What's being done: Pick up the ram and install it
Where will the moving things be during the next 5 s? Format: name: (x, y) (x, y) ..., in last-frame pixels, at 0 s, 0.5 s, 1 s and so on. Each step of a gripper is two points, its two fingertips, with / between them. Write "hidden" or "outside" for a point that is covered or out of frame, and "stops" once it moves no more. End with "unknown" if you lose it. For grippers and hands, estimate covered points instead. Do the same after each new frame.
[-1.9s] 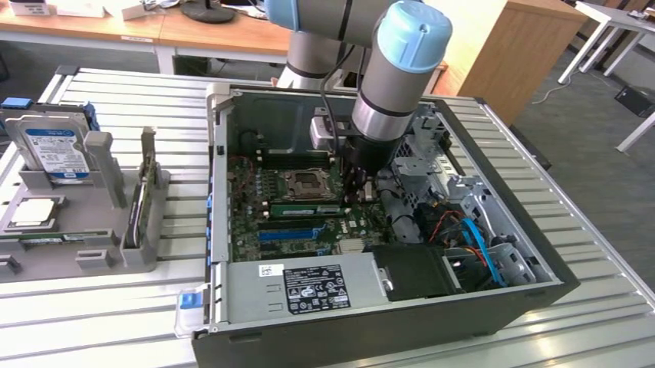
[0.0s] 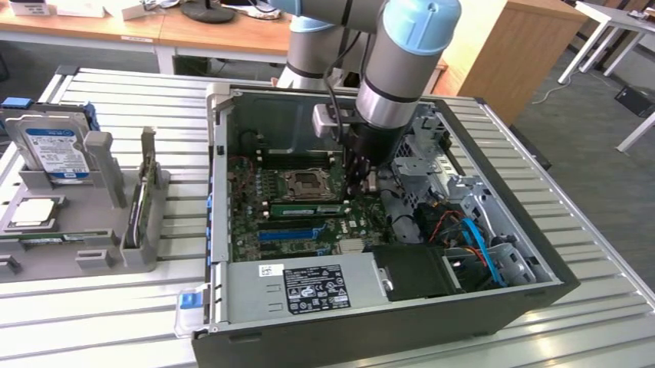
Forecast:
black robot gripper: (352, 196)/(351, 192) (350, 196)/(349, 192) (349, 195)/(348, 191) (344, 196)/(343, 192) (334, 197)/(334, 193) (324, 198)/(324, 194) (316, 199)/(316, 195) (307, 200)/(307, 195) (299, 200)/(299, 196) stops

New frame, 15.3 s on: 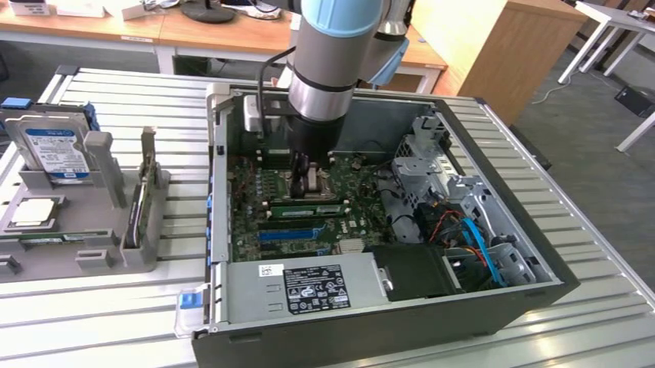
black robot gripper: (297, 198)/(297, 194) (298, 197)/(298, 193) (299, 196)/(299, 192) (304, 196)/(304, 192) (309, 196)/(309, 192) (315, 196)/(315, 192) (320, 195)/(320, 191) stops

